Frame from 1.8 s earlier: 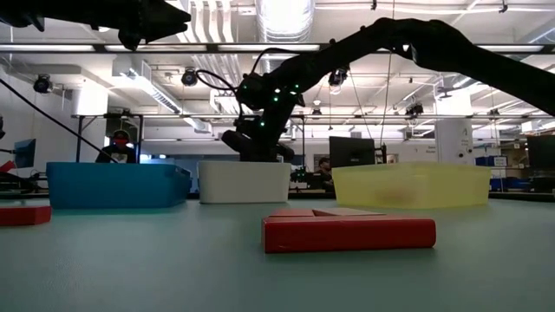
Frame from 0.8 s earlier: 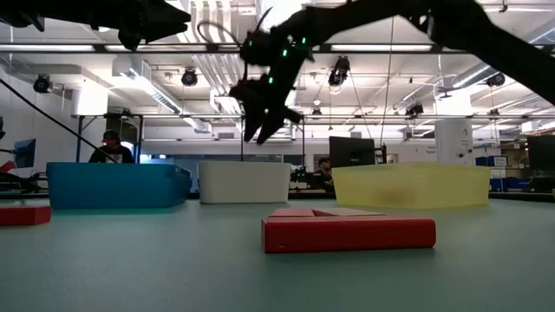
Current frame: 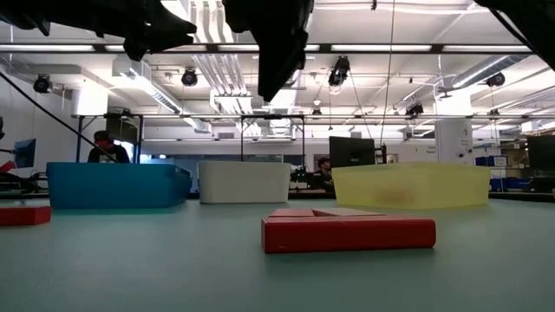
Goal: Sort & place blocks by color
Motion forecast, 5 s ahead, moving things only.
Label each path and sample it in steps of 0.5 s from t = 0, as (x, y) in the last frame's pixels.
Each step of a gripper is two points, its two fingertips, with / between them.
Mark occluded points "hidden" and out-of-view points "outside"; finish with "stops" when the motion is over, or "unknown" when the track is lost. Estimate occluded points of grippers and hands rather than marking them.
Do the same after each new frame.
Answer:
orange-red block: hidden hidden hidden hidden hidden hidden hidden hidden hidden (550, 210) (527, 166)
robot's left gripper: (191, 38)/(194, 28) (192, 39)/(195, 30) (191, 28)/(194, 19) stops
robot's right gripper: (266, 96)/(271, 101) (305, 103)/(310, 111) (382, 92)/(390, 99) (467, 103)/(451, 108) (550, 118)/(525, 124) outside outside outside outside outside outside/(535, 179)

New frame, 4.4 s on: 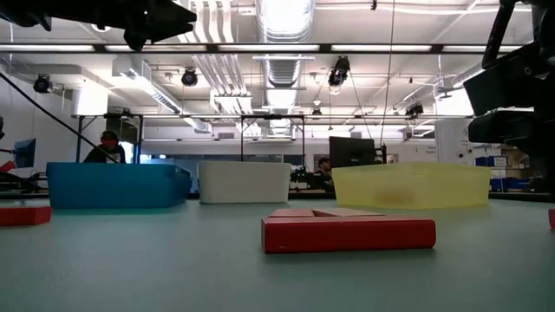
orange-red block: (553, 218) (532, 175) (493, 150) (444, 137) (395, 125) (382, 128) (404, 155) hidden hidden hidden hidden
robot's right gripper: outside outside (441, 120)/(440, 126) (367, 95)/(377, 100) (365, 115)/(375, 118) (376, 131)/(384, 132) (398, 158)/(405, 158) (406, 177)/(412, 177) (414, 192)/(421, 191) stops

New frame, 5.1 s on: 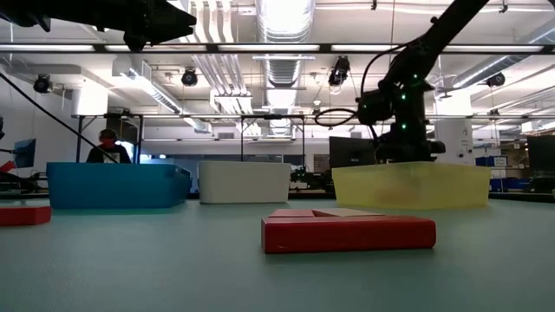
flat red block: (21, 216) (21, 216) (21, 216) (21, 216) (22, 216) (24, 215) (27, 215) (30, 206) (58, 162) (116, 121) (143, 127)
robot's left gripper: (190, 28)/(193, 20) (190, 28)/(193, 20) (191, 38)/(194, 27) (195, 66)/(193, 46) (48, 172)/(29, 161) (32, 200)/(4, 194) (38, 220)/(12, 222) (32, 221)/(14, 223) (63, 156)/(48, 153) (142, 129)/(133, 127) (160, 141)/(155, 142)
robot's right gripper: (412, 193)/(420, 190) (395, 162)/(402, 161) (358, 114)/(362, 115) (321, 83)/(323, 85) (324, 91)/(325, 93) (325, 95)/(326, 96) (325, 95)/(326, 96) (325, 96)/(326, 97) stops

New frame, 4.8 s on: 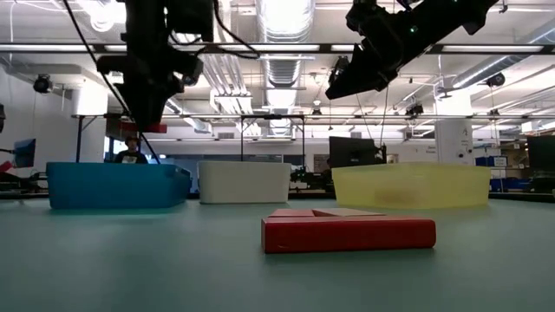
robot's left gripper: (155, 134)/(148, 134) (155, 161)/(150, 162) (147, 185)/(141, 188) (145, 188)/(140, 191) (148, 184)/(142, 190) (159, 165)/(156, 170) (192, 116)/(195, 113) (215, 88)/(219, 80) stops
robot's right gripper: (326, 97)/(327, 99) (327, 99)/(328, 101) (327, 100)/(328, 101) (327, 100)/(328, 101) (327, 98)/(328, 100) (331, 95)/(332, 98) (352, 117)/(355, 121) (416, 144)/(418, 149) (543, 171)/(548, 171) outside outside

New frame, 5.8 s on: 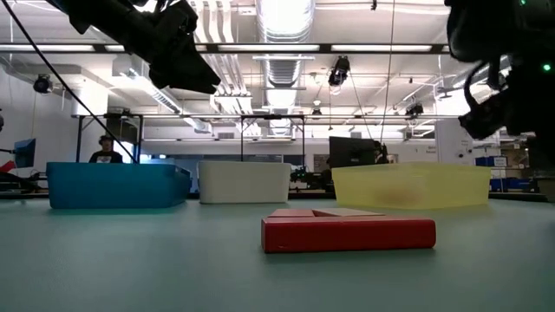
rounded natural wood block: (551, 189) (450, 128) (336, 75) (283, 78) (270, 105) (257, 132) (247, 154) hidden hidden hidden hidden
robot's left gripper: (214, 89)/(218, 81) (214, 89)/(218, 81) (215, 89)/(218, 81) (211, 79)/(217, 77) (201, 60)/(208, 63) (194, 68)/(203, 72) (189, 73)/(198, 77) (189, 82)/(199, 82) (192, 108)/(200, 100) (142, 130)/(142, 113) (14, 152)/outside
robot's right gripper: outside (437, 133)/(442, 138) (325, 78)/(329, 84) (276, 84)/(280, 86) (246, 111)/(250, 113) (244, 144)/(248, 146) (243, 159)/(249, 162) (244, 150)/(252, 155) (242, 125)/(246, 131) (263, 79)/(261, 91) (267, 61)/(264, 74)

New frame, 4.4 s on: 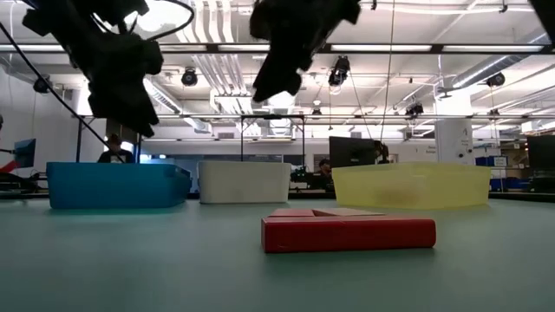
angular red block: hidden hidden hidden hidden hidden (50, 135) (118, 130) (129, 154) hidden hidden hidden
robot's left gripper: (152, 133)/(156, 120) (37, 148)/(14, 128) outside outside outside (53, 128)/(48, 124) (123, 136)/(125, 136) (122, 170)/(125, 173) (113, 184)/(116, 190) (137, 156)/(142, 161) (196, 98)/(201, 96)
robot's right gripper: (256, 89)/(256, 101) (268, 61)/(265, 74) (266, 81)/(262, 91) (265, 87)/(261, 96) (270, 93)/(266, 102) (279, 107)/(274, 115) (283, 111)/(278, 119) (286, 115)/(281, 123) (287, 118)/(283, 126) (291, 114)/(288, 125) (298, 90)/(302, 115)

